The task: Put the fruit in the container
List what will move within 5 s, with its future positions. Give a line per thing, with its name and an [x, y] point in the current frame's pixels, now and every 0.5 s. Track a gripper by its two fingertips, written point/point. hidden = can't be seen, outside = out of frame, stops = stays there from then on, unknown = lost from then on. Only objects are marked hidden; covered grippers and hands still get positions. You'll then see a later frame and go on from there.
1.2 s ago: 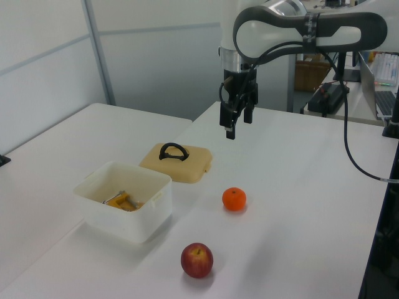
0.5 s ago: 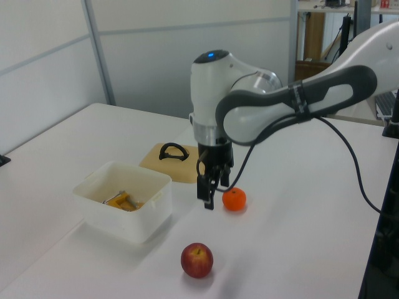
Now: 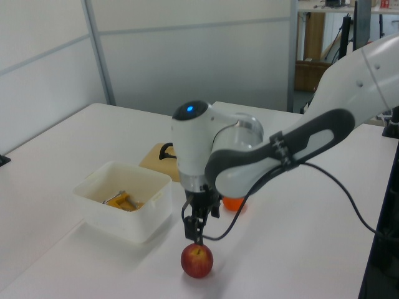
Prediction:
red apple: [197, 260] [197, 260] [196, 259] [185, 242] [159, 180] [145, 177] [151, 199] stops
gripper: [215, 217]/[200, 242] [209, 241]/[194, 269] [210, 246]/[195, 274] [196, 239]/[180, 261] [175, 177]/[152, 190] [160, 177]/[134, 184] [162, 168]/[133, 176] [204, 156]/[184, 171] [232, 170]/[216, 188] [243, 180]/[229, 199] [243, 190]/[231, 210]

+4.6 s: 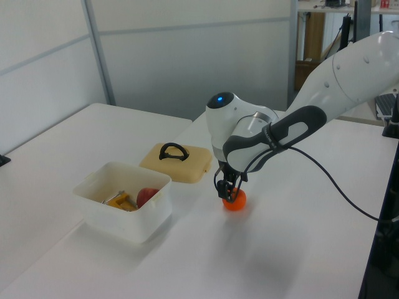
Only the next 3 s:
orange: [234, 199] [234, 196] [212, 164] [170, 165] [128, 204] [106, 208] [104, 208]
gripper: [244, 182]/[230, 201] [242, 192]/[231, 210] [218, 160]/[202, 171] [174, 166]/[150, 171] [162, 175]/[133, 181] [188, 168]/[165, 182] [235, 128]/[220, 143]

